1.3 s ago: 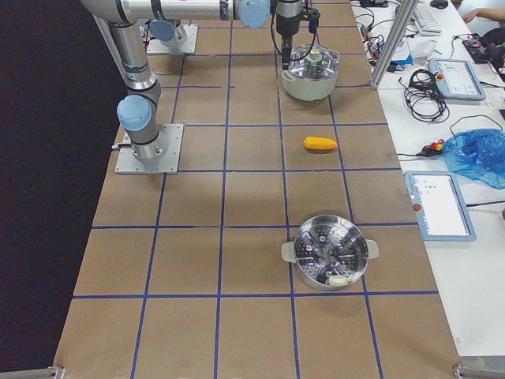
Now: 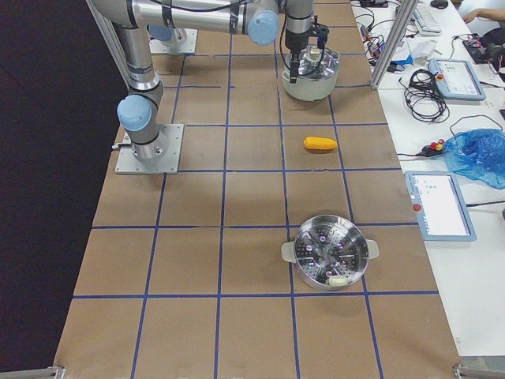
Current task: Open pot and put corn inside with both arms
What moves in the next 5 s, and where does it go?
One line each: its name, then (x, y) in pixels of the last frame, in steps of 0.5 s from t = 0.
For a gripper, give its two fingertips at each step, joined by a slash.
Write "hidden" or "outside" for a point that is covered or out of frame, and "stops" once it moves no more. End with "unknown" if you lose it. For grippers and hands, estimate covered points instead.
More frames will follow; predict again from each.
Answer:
yellow corn cob: (320, 143) (320, 143) (320, 143) (320, 142) (322, 137) (323, 109) (323, 80) (319, 68) (313, 69) (309, 74) (309, 74)
right gripper: (293, 84)/(293, 78) (316, 126)/(316, 119) (320, 139)/(320, 132) (321, 146)/(321, 138) (324, 143)/(323, 135) (325, 114)/(324, 106) (326, 86)/(325, 78) (321, 73)/(321, 66) (319, 69)/(318, 62) (316, 67)/(315, 59) (298, 64)/(297, 58)
left gripper: outside (313, 32)/(312, 27) (314, 44)/(314, 38) (316, 56)/(315, 49) (315, 58)/(314, 52) (315, 54)/(314, 49) (315, 51)/(314, 45) (312, 39)/(311, 34) (309, 34)/(309, 29) stops

